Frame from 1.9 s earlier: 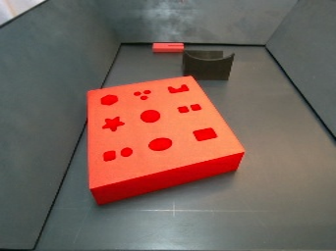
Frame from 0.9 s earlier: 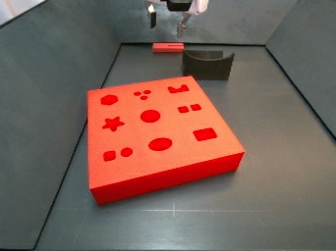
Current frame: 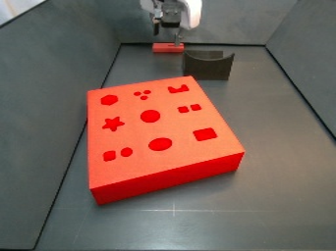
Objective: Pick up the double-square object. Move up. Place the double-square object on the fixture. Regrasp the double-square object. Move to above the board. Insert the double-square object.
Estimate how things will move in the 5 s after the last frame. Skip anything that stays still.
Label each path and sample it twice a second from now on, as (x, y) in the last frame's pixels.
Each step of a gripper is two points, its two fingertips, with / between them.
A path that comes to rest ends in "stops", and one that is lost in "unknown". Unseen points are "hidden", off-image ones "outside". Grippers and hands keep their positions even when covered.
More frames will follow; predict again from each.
red double-square peg: (168, 48) (167, 48) (167, 48) (167, 48) (168, 48) (169, 49) (169, 44) (170, 40) (171, 29) (171, 14) (174, 2)
gripper: (177, 46)/(158, 37) (173, 56)/(161, 44) (169, 54)/(160, 42) (167, 56)/(164, 43) (162, 58)/(159, 45) (161, 54)/(159, 48) (161, 52)/(160, 46) (161, 47)/(160, 42) (162, 34)/(160, 29) (162, 19)/(160, 15) outside

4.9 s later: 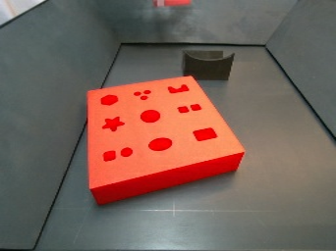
red double-square peg: (172, 2) (184, 3) (195, 3) (206, 4) (215, 5) (213, 6) (212, 8) (210, 18) (209, 41) (208, 56) (208, 59)
gripper: (162, 4)/(160, 1) outside (192, 6)/(182, 3) (211, 10)/(196, 9) (225, 7)/(208, 9) (223, 6)/(206, 8) (223, 6)/(206, 7) (221, 15)/(205, 15) (218, 42)/(203, 42) (218, 56)/(204, 55) (228, 53)/(196, 52)

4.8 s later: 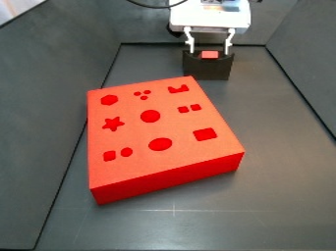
gripper: (224, 56)/(197, 56) (231, 38)/(198, 37) (236, 13)/(200, 12) (243, 2)/outside (241, 3)/outside (239, 3)/outside outside outside outside (229, 9)/(194, 7) (223, 34)/(191, 33)

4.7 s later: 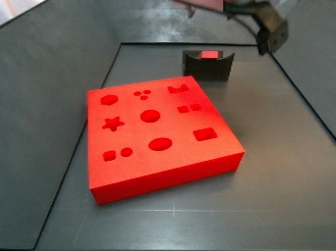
red double-square peg: (208, 59) hidden hidden (212, 42) (220, 15) hidden hidden hidden hidden hidden (171, 0)
gripper: (226, 21)/(192, 19) (222, 42)/(191, 42) (222, 55)/(192, 56) (219, 43)/(205, 44) (228, 12)/(213, 13) outside outside outside outside outside outside

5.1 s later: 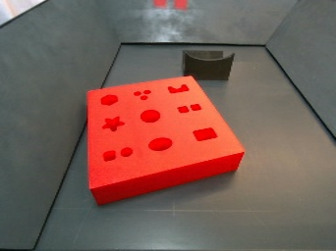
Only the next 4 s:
red double-square peg: (171, 0) (196, 8) (193, 30) (189, 53) (190, 64) (194, 73) (193, 81) (194, 85) (195, 96)
gripper: outside outside (206, 20)/(182, 20) (199, 48)/(176, 50) (200, 54)/(178, 56) (205, 64)/(184, 66) (202, 74)/(182, 76) (203, 76)/(184, 79) (204, 87)/(185, 89)

